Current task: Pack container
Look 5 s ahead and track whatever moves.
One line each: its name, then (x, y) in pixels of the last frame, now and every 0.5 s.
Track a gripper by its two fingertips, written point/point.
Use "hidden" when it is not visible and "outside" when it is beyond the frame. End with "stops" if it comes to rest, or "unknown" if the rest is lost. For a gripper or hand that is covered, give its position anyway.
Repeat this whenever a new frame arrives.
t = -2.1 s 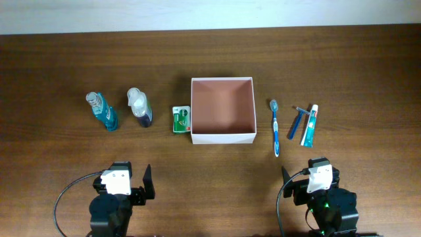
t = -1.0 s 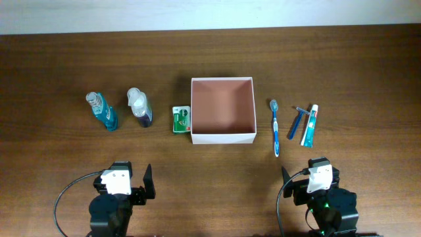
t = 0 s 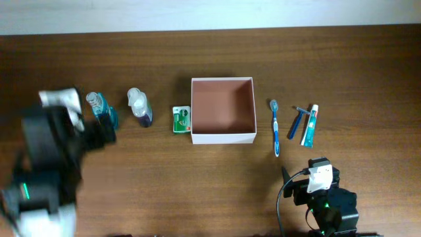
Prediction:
teal mouthwash bottle: (103, 112) (103, 112) (103, 112) (108, 100) (112, 88) (143, 82) (214, 86) (241, 92) (245, 95) stops
left gripper: (109, 115)/(68, 105) (103, 109)/(97, 92) (105, 105)/(100, 89) (110, 97)/(106, 80) (114, 89)/(111, 71) (147, 85)/(141, 70) (221, 87)/(207, 80) (246, 93)/(230, 86) (221, 86)/(197, 78) (168, 83)/(138, 78) (152, 99)/(127, 100)

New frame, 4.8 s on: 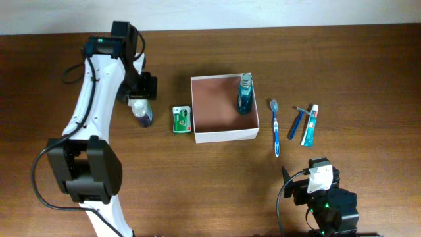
clear pump bottle with purple liquid: (140, 107) (141, 109) (145, 88) (189, 93) (225, 97) (228, 93) (230, 91) (231, 91) (233, 91) stops
left gripper: (153, 97)/(125, 97) (151, 101)/(130, 103) (153, 80)/(131, 82) (198, 89)/(177, 88) (228, 95)/(207, 91) (202, 86)/(175, 81) (184, 92)/(157, 88) (188, 111)/(163, 112) (194, 118)/(171, 118) (191, 121)/(169, 121) (190, 105)/(167, 106)

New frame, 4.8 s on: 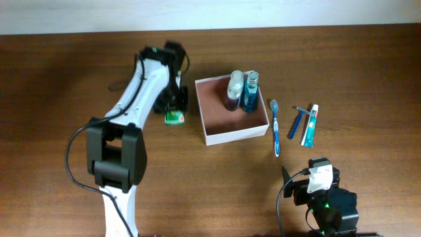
green soap box: (174, 111) (191, 111) (207, 111) (212, 111) (212, 111) (212, 111) (212, 111) (212, 111) (209, 108) stops
white open cardboard box: (232, 108) (231, 108) (230, 109) (230, 109) (230, 109) (230, 109) (230, 109) (230, 109) (225, 107) stops
left gripper: (185, 107)/(163, 109) (199, 100)/(174, 100) (213, 92)/(186, 92) (187, 79)/(158, 79) (153, 67)/(123, 68) stops
right gripper: (283, 166)/(318, 159) (283, 166)/(318, 159) (283, 166)/(318, 159) (280, 167)/(315, 160) (277, 166)/(312, 158) (277, 154)/(308, 147) (272, 138)/(298, 135) (266, 121)/(288, 123) (269, 120)/(288, 122) (272, 121)/(289, 123) (274, 126)/(287, 126)

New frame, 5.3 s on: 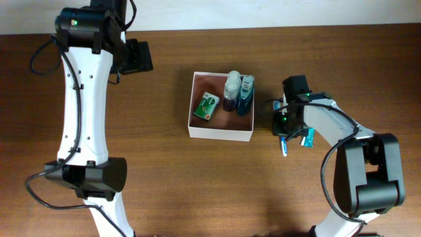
blue and white toothbrush: (280, 128) (280, 123) (276, 112) (271, 101) (247, 101) (218, 109) (218, 115) (218, 122) (218, 126) stops
blue disposable razor: hidden hidden hidden (297, 124) hidden hidden hidden hidden (291, 119) (276, 105) (249, 106)
right gripper: (276, 130)/(285, 129) (276, 126)/(285, 126) (273, 118)/(281, 117) (270, 109)/(277, 108) (250, 110)/(256, 106) (233, 116)/(239, 111) (254, 118)/(262, 114) (275, 119)/(286, 118) (284, 117)/(296, 117) (271, 106)/(280, 105) (245, 107)/(252, 104)

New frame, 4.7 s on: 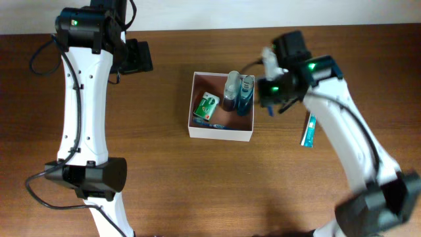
blue disposable razor: (268, 99) (233, 113) (226, 117) (226, 117) (226, 117) (226, 117) (226, 117) hidden (228, 113) stops
teal and white toothpaste tube: (310, 126) (310, 126) (310, 126) (310, 126) (311, 127) (304, 115) (267, 102) (227, 112) hidden hidden hidden
right gripper: (264, 101)/(273, 99) (229, 112)/(235, 107) (227, 107)/(236, 99) (312, 97)/(328, 101) (311, 111)/(322, 113) (302, 110)/(311, 111) (264, 104)/(272, 101) (224, 116)/(229, 108) (230, 115)/(240, 101) (337, 134)/(383, 133) (329, 143)/(375, 145)

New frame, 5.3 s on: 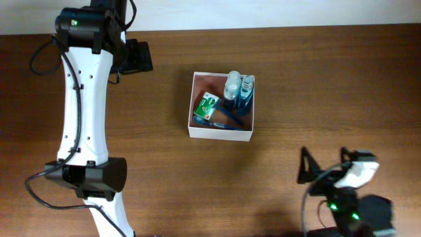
left gripper: (151, 67)/(122, 68) (151, 67)/(122, 68) (152, 73)/(121, 74) (154, 81)/(119, 82) (147, 101)/(110, 104) (128, 138)/(88, 145) (127, 148)/(87, 156) (130, 152)/(92, 159) (134, 155)/(97, 162) stops
right gripper: (304, 147)/(343, 147) (284, 157)/(318, 156) stops

